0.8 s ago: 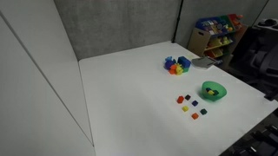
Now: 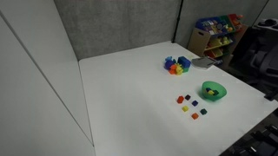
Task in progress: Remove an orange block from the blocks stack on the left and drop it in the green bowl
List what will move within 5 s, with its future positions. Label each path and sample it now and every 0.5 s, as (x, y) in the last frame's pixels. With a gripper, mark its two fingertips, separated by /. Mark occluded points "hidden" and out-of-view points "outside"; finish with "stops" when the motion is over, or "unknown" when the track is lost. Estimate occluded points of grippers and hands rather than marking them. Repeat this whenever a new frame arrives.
gripper: outside (263, 60)/(251, 77) (227, 60)/(211, 71) (206, 64)/(189, 70) (196, 67)/(180, 71) (195, 76)/(180, 80) (193, 87)/(180, 91) (192, 87)/(178, 91) (190, 88)/(177, 91) (191, 92)/(178, 95) (188, 96)/(176, 98)

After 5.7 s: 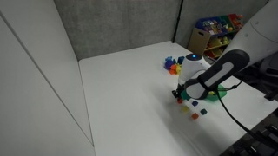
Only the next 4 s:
orange block: (181, 98) (184, 92) (194, 84) (207, 81) (214, 86) (212, 87) (211, 88) stops
gripper: (182, 99)/(178, 99) (185, 93)/(181, 93) (195, 84)/(191, 84) (212, 80)/(208, 81) (222, 81)/(213, 82) (220, 77)/(205, 79) (221, 72)/(207, 75) (233, 65)/(219, 69) (245, 50)/(230, 54)

